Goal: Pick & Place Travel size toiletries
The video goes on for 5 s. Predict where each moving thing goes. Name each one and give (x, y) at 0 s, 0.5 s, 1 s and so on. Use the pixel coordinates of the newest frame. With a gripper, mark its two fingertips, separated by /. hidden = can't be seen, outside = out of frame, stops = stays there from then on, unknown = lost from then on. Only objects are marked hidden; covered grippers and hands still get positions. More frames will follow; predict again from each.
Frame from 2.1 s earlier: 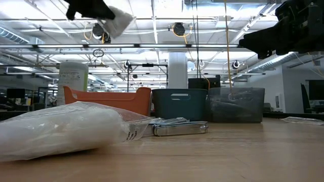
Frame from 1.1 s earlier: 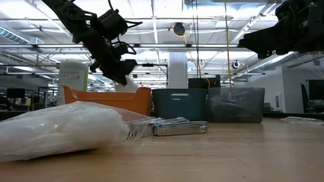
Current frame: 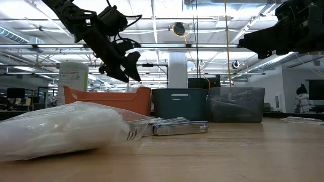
clear bag of white cotton balls: (68, 130) (68, 130) (68, 130) (68, 130) (68, 130) (69, 130) (70, 130) (69, 129) (68, 131) (72, 124) (85, 118)
robot's left gripper: (131, 82)/(142, 80) (144, 49)/(149, 37) (124, 2)/outside (92, 85)/(61, 67) (110, 101)/(83, 87) (114, 102)/(95, 93) (104, 102)/(94, 96) (93, 108)/(87, 103) (96, 131)/(81, 131) (101, 102)/(88, 94) (105, 97)/(105, 96)

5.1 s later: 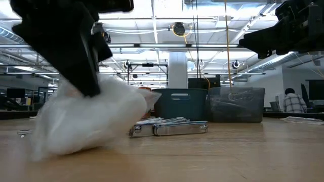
clear bag of white cotton balls: (89, 116) (123, 1) (124, 17) (126, 68) (122, 85) hidden hidden hidden hidden hidden hidden
robot's left gripper: (106, 90)/(105, 89) outside (124, 12)/(124, 12) (128, 67)/(128, 67) (123, 80)/(124, 80) (113, 84)/(119, 85) (127, 68)/(136, 61) (129, 12)/outside (99, 91)/(105, 82) (82, 129)/(93, 130) (73, 130)/(82, 133)

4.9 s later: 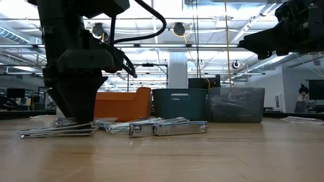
plastic-wrapped nail clipper: (84, 123) (81, 122) (80, 121) (85, 103) (112, 53) (115, 67) (113, 84) hidden hidden hidden hidden
robot's left gripper: (73, 130)/(84, 133) (78, 131)/(82, 132) (81, 130)/(83, 131) (94, 105)/(95, 105) (121, 42)/(122, 40) (118, 61)/(118, 61) (116, 92)/(118, 92) (115, 92)/(121, 90) (119, 38)/(123, 22) (88, 59)/(82, 41) (101, 113)/(97, 112)

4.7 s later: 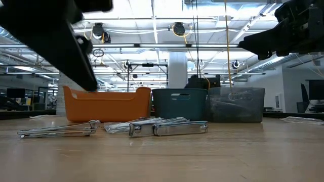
silver nail clipper: (60, 130) (60, 130) (60, 130) (58, 125) (72, 84) (96, 33) (97, 33) hidden hidden hidden hidden
robot's left gripper: (103, 87)/(96, 75) (82, 123)/(73, 123) (85, 139)/(76, 145) (82, 144)/(78, 147) (101, 79)/(99, 77) (123, 16)/(122, 14) (125, 50)/(125, 50) (125, 86)/(126, 85) (123, 89)/(125, 87) (121, 88)/(125, 83) (135, 36)/(136, 27)

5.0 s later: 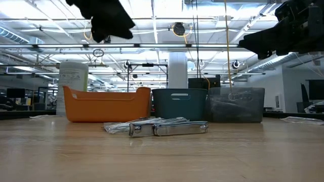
plastic-wrapped metal grooming tool: (129, 123) (129, 123) (130, 123) (130, 123) (129, 123) (129, 123) (130, 115) (132, 103) (133, 91) (122, 79) (111, 68)
robot's left gripper: (135, 37)/(136, 27) (128, 94)/(130, 89) (132, 123)/(141, 120) (127, 126)/(136, 123) (121, 126)/(129, 127) (117, 128)/(123, 129) (119, 129)/(120, 130) (132, 123)/(133, 123) (136, 80)/(136, 80) (117, 46)/(117, 46) (111, 65)/(111, 65)

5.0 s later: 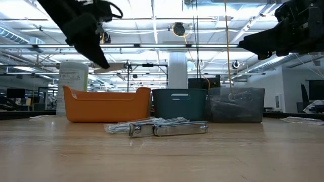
plastic-wrapped metal grooming tool: (110, 67) (107, 78) (104, 89) (102, 95) hidden hidden hidden hidden hidden hidden hidden
robot's left gripper: (111, 67)/(111, 67) (105, 93)/(105, 93) (103, 97)/(104, 97) (105, 96)/(106, 95) (117, 76)/(118, 69) (128, 18)/(126, 8) (156, 60)/(159, 55) (155, 108)/(160, 107) (149, 113)/(154, 113) (146, 130)/(150, 132) (146, 133)/(150, 134)

